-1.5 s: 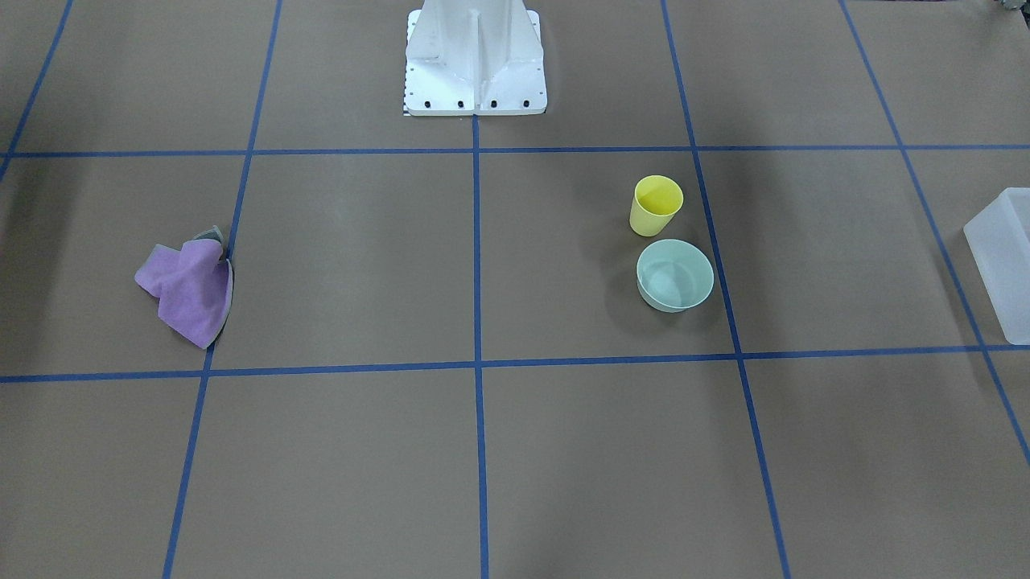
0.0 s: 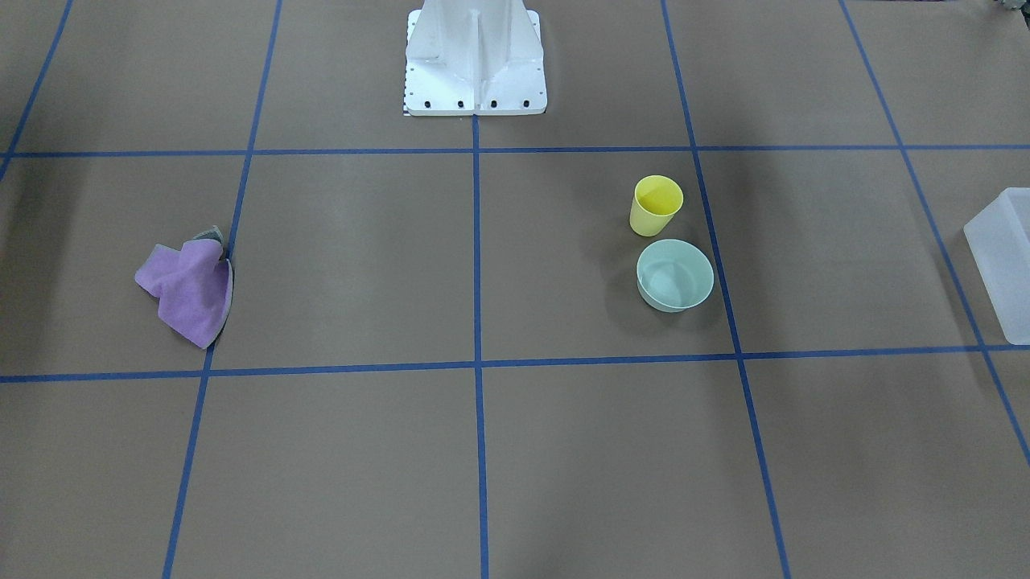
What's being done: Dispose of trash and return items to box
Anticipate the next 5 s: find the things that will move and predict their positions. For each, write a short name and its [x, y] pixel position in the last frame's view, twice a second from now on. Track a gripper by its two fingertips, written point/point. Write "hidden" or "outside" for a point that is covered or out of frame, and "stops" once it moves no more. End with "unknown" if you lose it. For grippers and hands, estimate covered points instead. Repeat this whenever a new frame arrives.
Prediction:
mint green bowl: [674, 275] [674, 275] [674, 275] [674, 275] [674, 275] [674, 275] [674, 275] [674, 274] [672, 273] [671, 272] [740, 279]
robot's left gripper: outside outside outside outside outside/[1026, 243] [923, 241]/[869, 248] [801, 252]/[754, 264] [735, 268]/[692, 279] [715, 278]/[688, 285] [696, 278]/[695, 278] [734, 262]/[733, 262]

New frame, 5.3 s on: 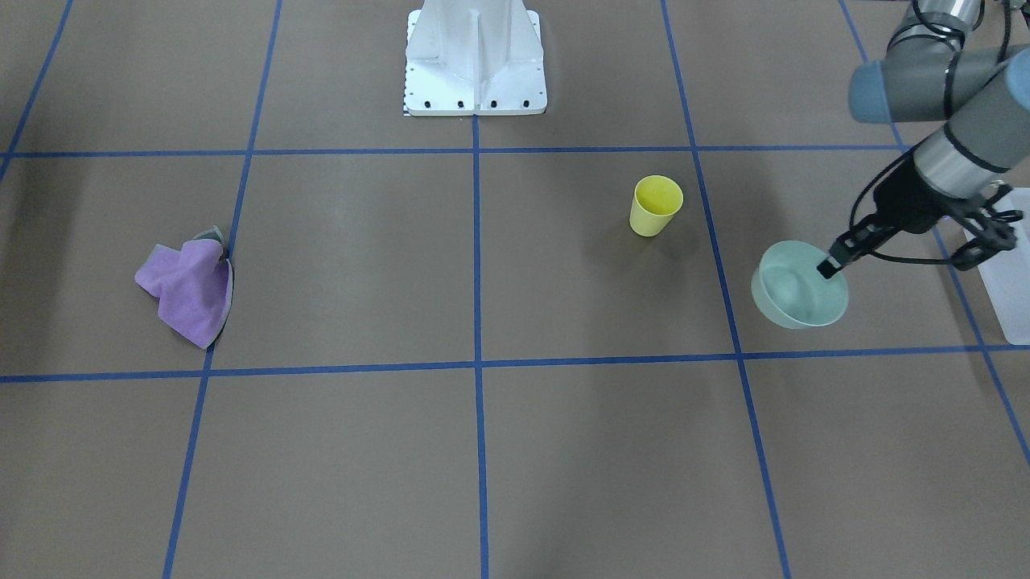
robot's left gripper: [813, 275]/[812, 276] [1002, 265]/[1001, 265] outside outside outside outside outside outside outside outside outside/[991, 206]
robot's right gripper: outside outside outside outside outside outside outside outside outside outside [96, 273]/[31, 277]

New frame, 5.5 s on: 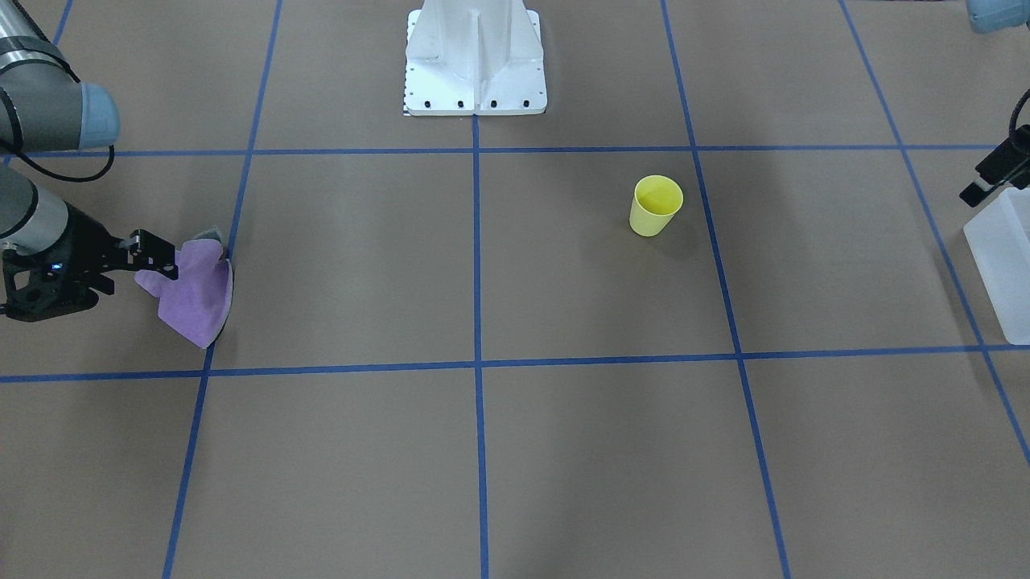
yellow cup: [655, 206] [655, 206] [655, 206] [655, 206] [655, 206] [655, 206] [655, 206] [651, 197] [645, 181] [653, 156] [731, 161]
purple cloth: [190, 288] [197, 294] [203, 300] [152, 293] [87, 283] [23, 274] hidden hidden hidden hidden hidden
robot's left gripper: [1008, 191]/[962, 207] [1004, 191]/[958, 207] [979, 195]/[932, 211] [879, 207]/[833, 222] [768, 201]/[721, 211] [722, 192]/[674, 200] [702, 190]/[658, 197] [679, 200]/[661, 203] [662, 182]/[661, 182] [666, 150]/[664, 150] [727, 164]/[726, 164]
robot's right gripper: [181, 281]/[124, 295] [215, 283]/[163, 297] [209, 293]/[201, 296] [151, 308]/[148, 308] [52, 300]/[48, 300] outside outside outside outside outside outside

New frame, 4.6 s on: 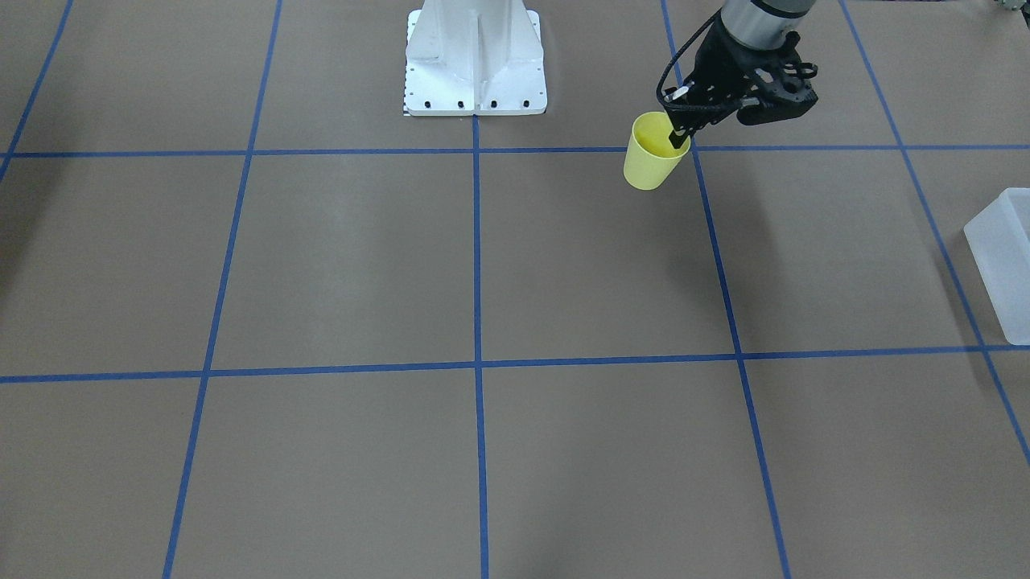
yellow cup: [655, 151] [760, 165] [920, 185] hidden hidden hidden hidden hidden hidden hidden [1024, 270]
robot's left gripper: [674, 151]/[672, 151] [760, 167]/[759, 168] [946, 181]/[944, 182] outside outside outside outside outside outside outside outside

